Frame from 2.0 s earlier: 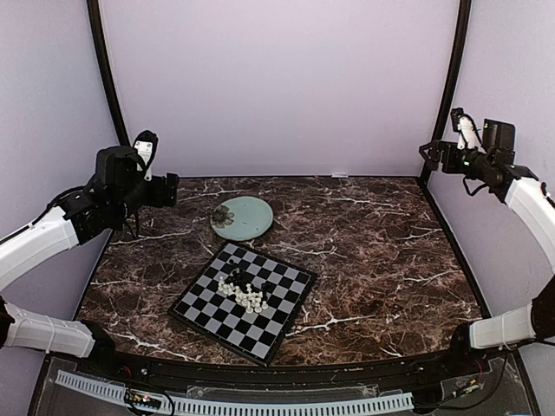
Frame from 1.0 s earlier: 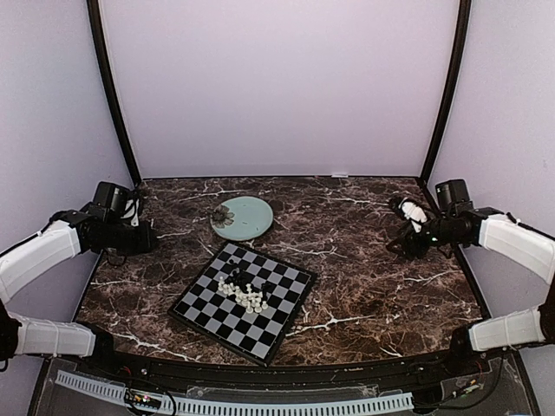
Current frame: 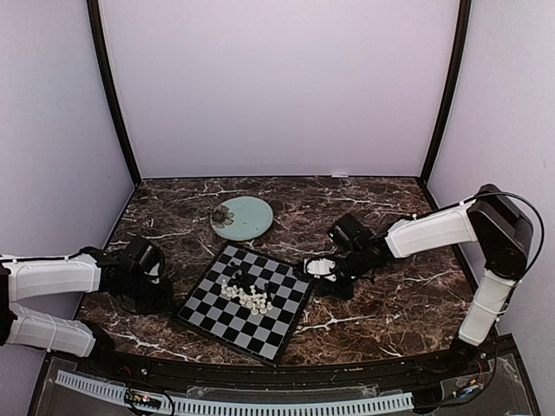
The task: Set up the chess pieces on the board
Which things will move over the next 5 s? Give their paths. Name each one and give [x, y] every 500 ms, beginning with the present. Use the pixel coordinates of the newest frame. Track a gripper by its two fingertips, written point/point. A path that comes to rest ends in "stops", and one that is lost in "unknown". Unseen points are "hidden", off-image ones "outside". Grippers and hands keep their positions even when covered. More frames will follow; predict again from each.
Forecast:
chessboard: [245, 301] [255, 302] [276, 298] [292, 292] [296, 287] stops
white rook: [263, 309] [276, 306] [299, 296] [313, 286] [316, 282] stops
white pawn: [269, 305] [280, 302] [301, 291] [315, 281] [318, 277] stops
white knight: [254, 309] [268, 308] [292, 300] [308, 291] [311, 286] stops
white bishop: [249, 303] [261, 304] [284, 297] [300, 289] [302, 284] stops
white pawn: [258, 304] [269, 303] [291, 295] [306, 286] [309, 282] stops
tall white chess piece: [254, 297] [264, 298] [284, 291] [299, 283] [302, 278] stops
robot's left gripper: [176, 308]/[176, 308] [192, 312]/[192, 311] [217, 297]/[218, 297] [231, 281]/[231, 281] [234, 266]/[235, 266] [235, 260]/[235, 260] [230, 257]/[230, 257] [217, 223]/[229, 224] [232, 165]/[253, 169] [215, 167]/[236, 170] [212, 162]/[233, 165]
robot's right gripper: [318, 294]/[318, 294] [316, 278]/[316, 278] [326, 265]/[326, 265] [335, 256]/[335, 255] [339, 252]/[339, 252] [338, 250]/[338, 249] [339, 250]/[339, 250] [346, 231]/[352, 221] [328, 272]/[328, 258] [316, 280]/[314, 268] [318, 284]/[315, 274]

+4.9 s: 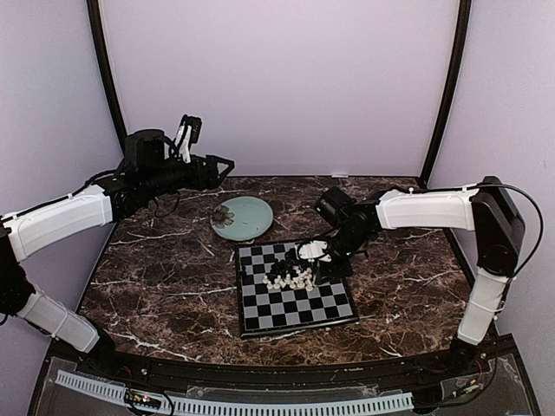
white rook: [315, 282] [315, 282] [315, 280] [339, 295] [352, 306] [348, 307] stops
robot's right gripper: [317, 284]/[315, 273] [318, 283]/[316, 276] [316, 280]/[316, 277] [341, 285]/[340, 282] [354, 304]/[354, 301] [349, 305]/[349, 301] [348, 307]/[347, 303] [348, 310]/[347, 300] [330, 255]/[331, 246] [320, 268]/[321, 258] [317, 276]/[318, 268]

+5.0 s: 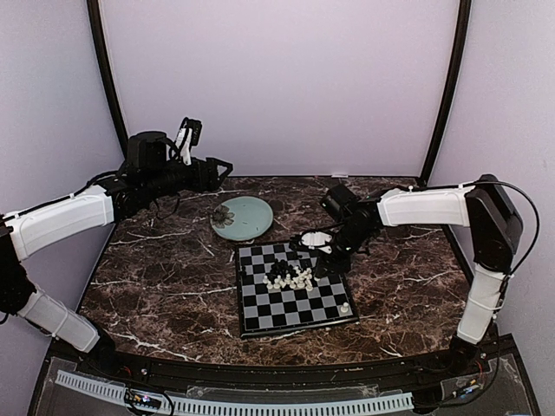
white pawn: [317, 276] [317, 276] [323, 274] [343, 292] [340, 297] stops
robot's right gripper: [317, 276]/[318, 268] [317, 274]/[317, 269] [323, 271]/[324, 268] [343, 288]/[343, 285] [340, 294]/[340, 291] [340, 296]/[340, 292] [336, 286]/[336, 277] [318, 274]/[318, 267] [312, 287]/[312, 276] [309, 287]/[309, 281] [310, 284]/[310, 283]

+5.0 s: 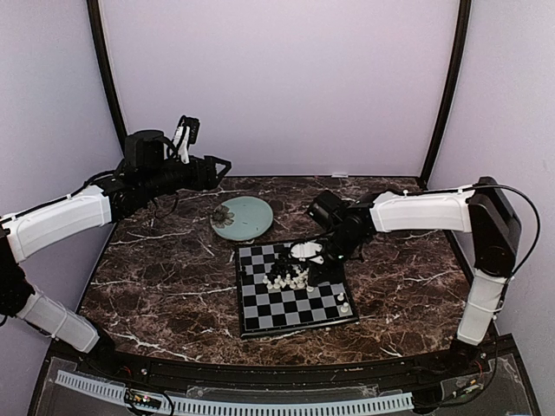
white knight: [310, 286] [329, 301] [333, 312] stops
white bishop: [301, 283] [301, 283] [301, 283] [301, 283] [301, 283] [301, 283] [301, 283] [301, 283] [301, 284] [308, 289] [314, 296]
robot's right gripper: [310, 284]/[310, 282] [330, 296]/[329, 295] [335, 309]/[335, 307] [333, 307]/[332, 305] [334, 310]/[333, 303] [311, 279]/[311, 274] [303, 276]/[303, 270] [301, 280]/[301, 274] [300, 281]/[300, 279] [309, 277]/[309, 276] [319, 301]/[318, 300]

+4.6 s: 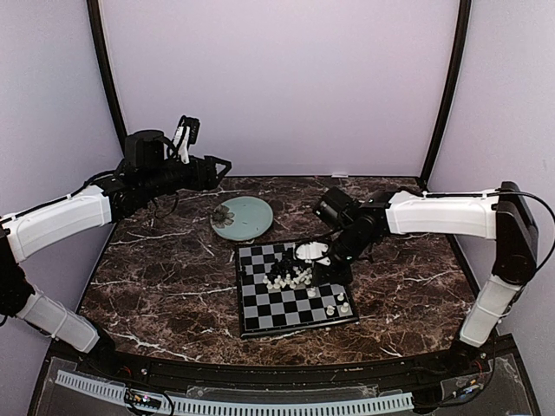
white bishop: [311, 291] [315, 298] [318, 305] [320, 311] stops
white pawn: [308, 281] [308, 281] [308, 281] [308, 281] [308, 281] [308, 281] [308, 281] [308, 281] [311, 285] [322, 291] [329, 298]
robot's right gripper: [314, 285]/[314, 284] [319, 304]/[319, 302] [321, 307]/[320, 303] [320, 309]/[319, 304] [319, 312]/[318, 306] [313, 271]/[313, 265] [311, 275]/[311, 270] [309, 280]/[310, 273] [308, 283]/[308, 280] [321, 288]/[321, 285] [329, 296]/[328, 293]

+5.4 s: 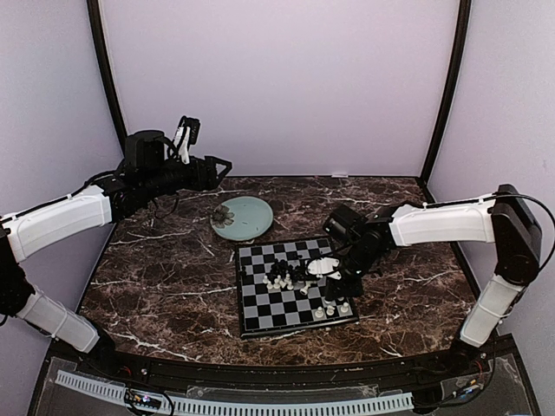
tall white chess piece: [302, 277] [302, 277] [302, 277] [302, 277] [302, 277] [302, 277] [302, 277] [302, 277] [302, 277] [299, 281] [293, 293]
robot's right gripper: [328, 299]/[328, 295] [328, 302]/[328, 294] [317, 279]/[317, 271] [304, 272]/[305, 262] [302, 272]/[302, 265] [303, 267]/[303, 262] [304, 283]/[304, 276] [305, 277]/[306, 266] [302, 274]/[303, 267] [303, 272]/[303, 268] [291, 292]/[291, 288]

